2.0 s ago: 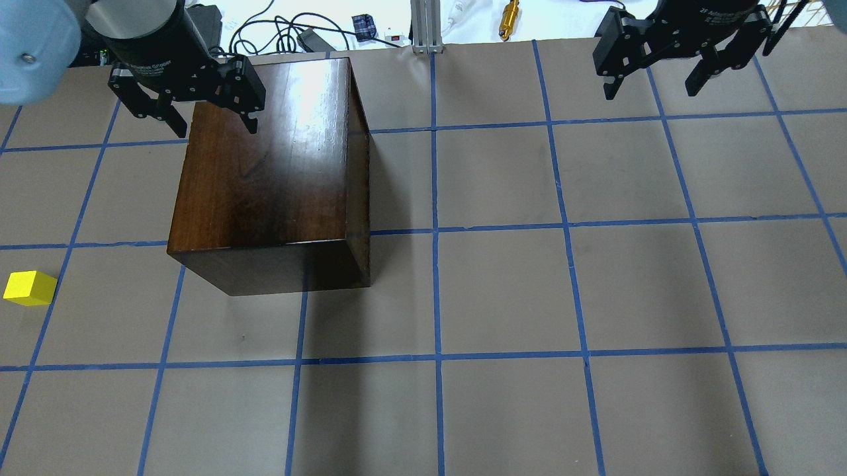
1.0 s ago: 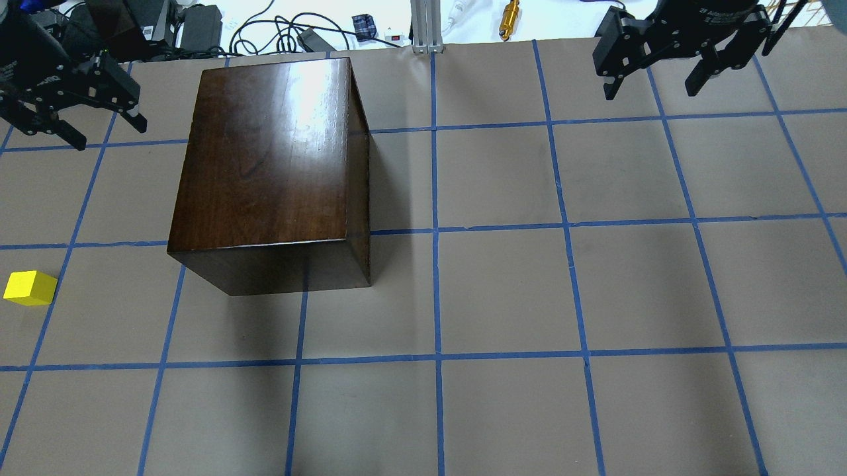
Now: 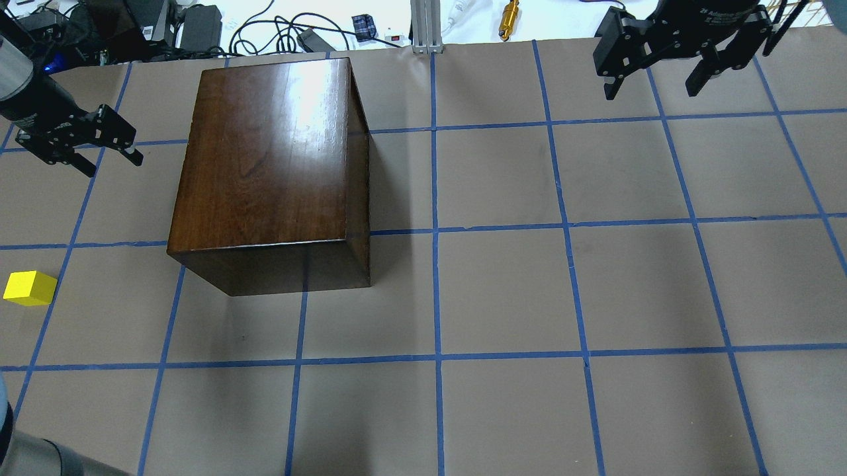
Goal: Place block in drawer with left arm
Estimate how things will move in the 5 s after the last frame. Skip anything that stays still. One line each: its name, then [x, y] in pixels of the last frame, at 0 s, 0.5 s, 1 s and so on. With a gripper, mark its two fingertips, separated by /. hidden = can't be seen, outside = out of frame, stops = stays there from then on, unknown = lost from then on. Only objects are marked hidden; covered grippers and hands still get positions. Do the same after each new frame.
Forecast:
wooden drawer with pale interior: [263, 177] [263, 177] [263, 177] [263, 177] [263, 177] [263, 177] [263, 177] [263, 177] [258, 177] [255, 177] [245, 178]
robot's left gripper: [108, 174]/[149, 166] [128, 177]/[166, 169] [144, 178]/[180, 170] [153, 178]/[187, 169] [156, 180]/[190, 171] [159, 182]/[192, 173] [160, 184]/[193, 175] [158, 186]/[192, 176] [151, 188]/[185, 179] [146, 187]/[181, 179] [134, 190]/[170, 182]

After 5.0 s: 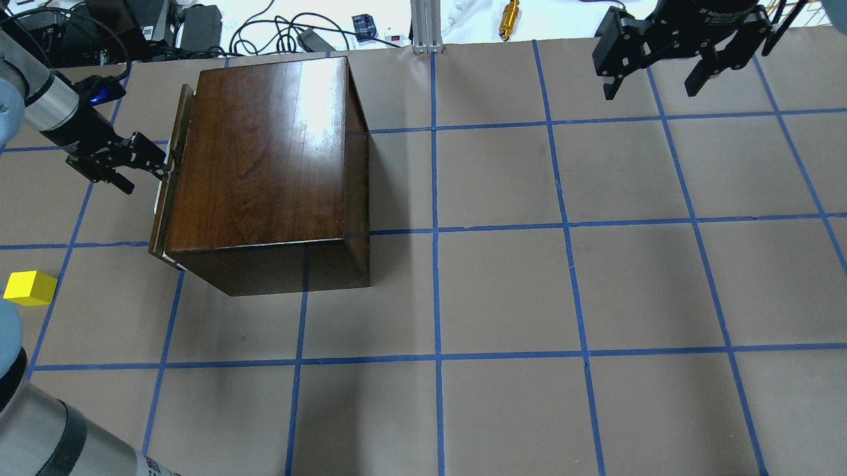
wooden drawer with pale interior: [245, 178] [233, 179] [225, 180] [217, 180] [208, 181] stops
robot's left gripper: [134, 190]/[170, 182] [122, 193]/[158, 184] [111, 196]/[147, 186] [98, 199]/[135, 188] [89, 200]/[126, 189] [83, 197]/[121, 186] [53, 187]/[95, 177] outside/[22, 208] outside outside [11, 260]/[7, 305]

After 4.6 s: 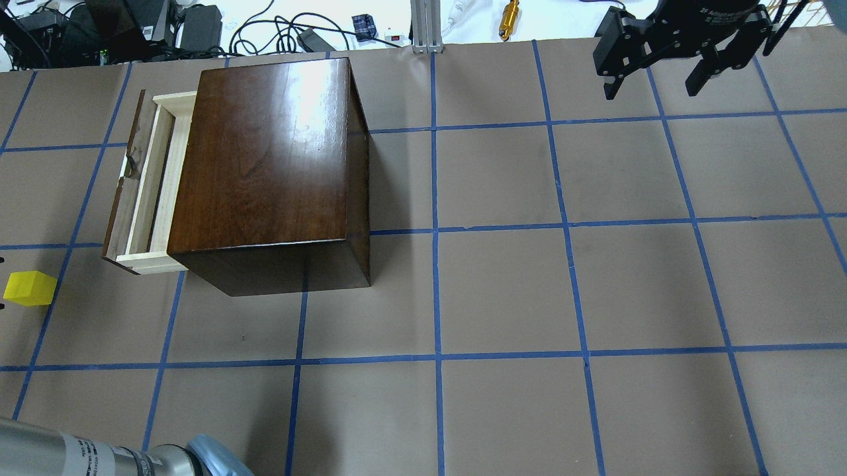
yellow block: [30, 288] [30, 288] [30, 288] [30, 288] [30, 288] [30, 288] [27, 287] [24, 286] [12, 267] [1, 237] [31, 195]
robot's left gripper: outside [13, 259]/[8, 304] [20, 260]/[14, 304] [31, 271]/[23, 314] [33, 274]/[24, 317] [37, 275]/[29, 315] [38, 282]/[33, 308] [33, 279]/[29, 304] [7, 263]/[3, 289] outside [37, 157]/[27, 186]

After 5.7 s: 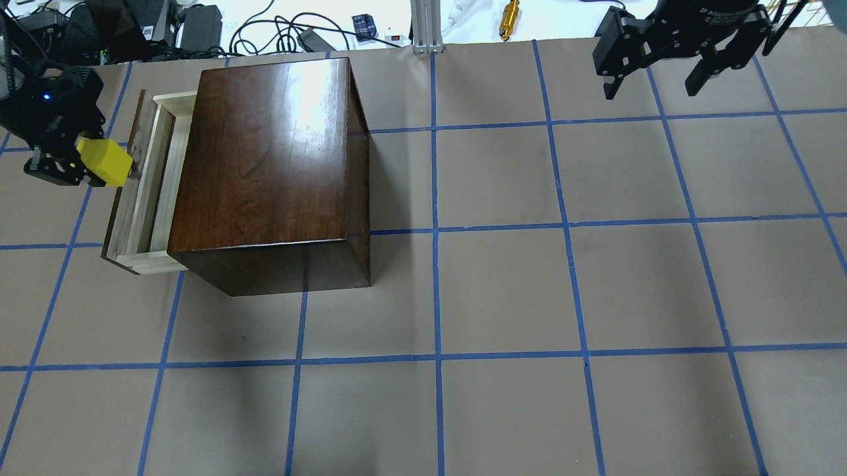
yellow block: [105, 161] [123, 164] [142, 167] [153, 167] [160, 164] [162, 169] [164, 179] stops
robot's left gripper: [126, 160]/[115, 187] [142, 163]/[133, 190] [152, 164]/[146, 189] [162, 164]/[156, 189] [165, 161]/[159, 186] [167, 165]/[162, 190] [165, 156]/[158, 193] [145, 131]/[143, 170] [163, 112]/[177, 150] [195, 113]/[234, 144] [185, 124]/[245, 140]

